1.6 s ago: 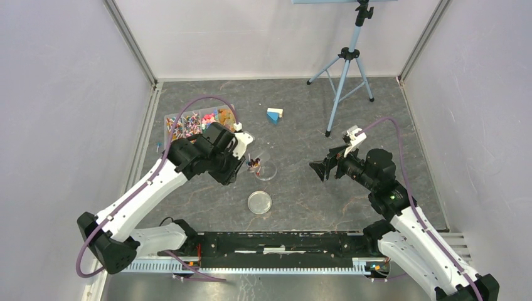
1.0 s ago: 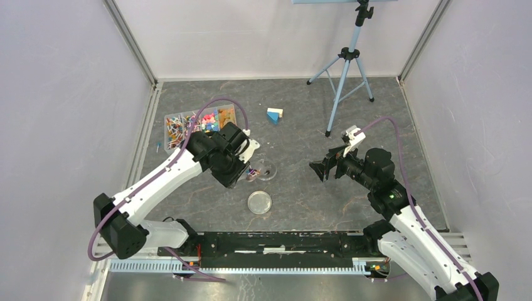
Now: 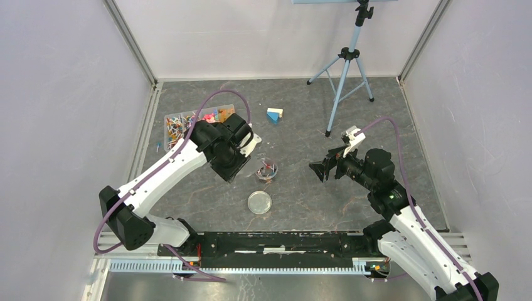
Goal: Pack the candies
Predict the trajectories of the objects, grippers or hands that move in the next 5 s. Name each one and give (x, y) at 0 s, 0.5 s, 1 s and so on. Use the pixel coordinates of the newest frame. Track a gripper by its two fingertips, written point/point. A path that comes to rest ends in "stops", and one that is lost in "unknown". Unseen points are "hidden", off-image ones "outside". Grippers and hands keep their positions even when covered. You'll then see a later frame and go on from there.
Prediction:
robot's left gripper: (226, 177)/(231, 181) (213, 158)/(218, 161) (165, 156)/(171, 156) (138, 151)/(145, 152) (142, 171)/(148, 174) (136, 162)/(141, 164) (138, 159)/(143, 162) (144, 157)/(149, 161) (143, 154)/(148, 157) (134, 159)/(140, 162) (138, 167)/(143, 170)

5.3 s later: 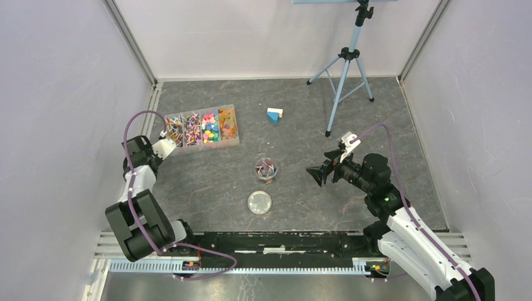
robot's left gripper: (141, 163)/(146, 167) (144, 159)/(148, 163) (143, 161)/(148, 164) (139, 161)/(144, 163) (142, 164)/(147, 167) (144, 159)/(149, 162) (145, 160)/(150, 163) (144, 164)/(149, 165) (137, 160)/(143, 161) (134, 151)/(141, 151) (152, 159)/(159, 159)

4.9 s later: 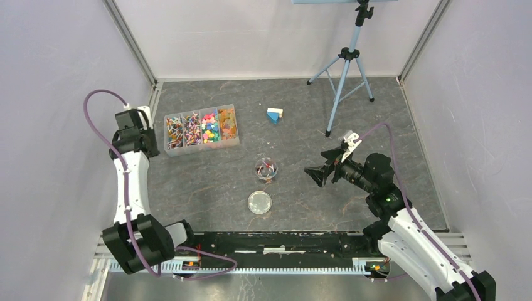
clear plastic scoop: hidden hidden (164, 152) (167, 150) (170, 154) (167, 150) (168, 155) hidden hidden (184, 119) (235, 135)
robot's left gripper: (146, 152)/(152, 151) (160, 164)/(166, 164) (162, 154)/(168, 154) (165, 151)/(171, 151) (169, 159)/(175, 159) (165, 152)/(171, 151) (166, 159)/(172, 158) (167, 162)/(173, 161) (171, 160)/(177, 159) (180, 149)/(186, 149) (225, 165)/(231, 167)

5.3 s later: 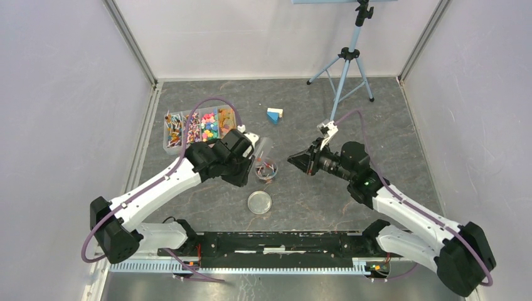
clear plastic scoop: (261, 155) (262, 167) (260, 175) (259, 177) (259, 175) (258, 174) (258, 173) (258, 172) hidden hidden hidden
robot's left gripper: (240, 179)/(245, 182) (241, 192)/(247, 194) (241, 193)/(247, 196) (242, 185)/(247, 187) (242, 180)/(247, 182) (238, 178)/(244, 180) (245, 183)/(250, 186) (247, 185)/(252, 187) (241, 173)/(250, 178) (235, 167)/(245, 172) (237, 170)/(243, 173)
robot's right gripper: (288, 158)/(289, 157) (270, 162)/(270, 162) (266, 165)/(266, 165) (265, 168)/(265, 168) (264, 167)/(265, 167) (266, 154)/(273, 145) (261, 182)/(266, 161) (254, 177)/(255, 169) (249, 171)/(250, 166) stops

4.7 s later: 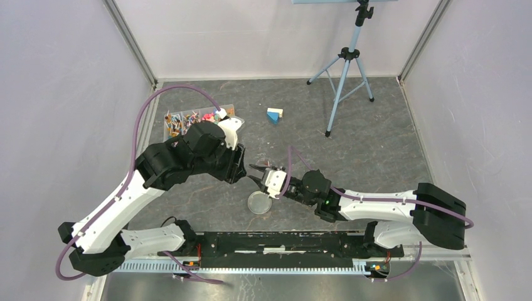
robot's left gripper: (234, 167)/(246, 173) (237, 169)/(242, 172) (206, 145)/(212, 146) (189, 127)/(195, 128) (198, 129)/(204, 129) (200, 129)/(206, 129) (200, 138)/(206, 138) (201, 144)/(206, 144) (200, 148)/(206, 148) (200, 150)/(206, 150) (198, 152)/(203, 152)
robot's right gripper: (247, 172)/(249, 166) (246, 171)/(249, 164) (267, 175)/(284, 149) (288, 176)/(307, 151) (287, 176)/(305, 153) stops

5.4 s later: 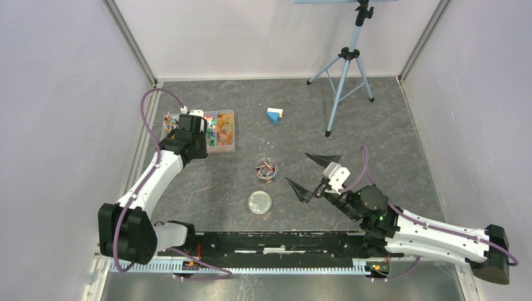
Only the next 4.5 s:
clear plastic scoop: hidden (204, 130) (203, 130) (203, 126) (207, 121) (212, 118) (226, 122) (239, 135) (240, 151) (243, 162)
scoopful of multicolored candies: (208, 127) (206, 126) (205, 125) (205, 120) (209, 115) (215, 111) (231, 115) (244, 131) (246, 147) (249, 159)
robot's left gripper: (197, 152)/(202, 152) (196, 151)/(201, 150) (196, 151)/(202, 151) (195, 149)/(201, 149) (193, 142)/(199, 143) (199, 141)/(205, 143) (207, 142)/(213, 145) (217, 153)/(221, 158) (217, 164)/(221, 169) (220, 173)/(224, 177)
robot's right gripper: (285, 177)/(304, 154) (284, 177)/(302, 154) (283, 178)/(301, 155) (284, 177)/(302, 154) (284, 176)/(302, 154) (286, 172)/(306, 151) (288, 171)/(309, 151) (298, 169)/(320, 149) stops

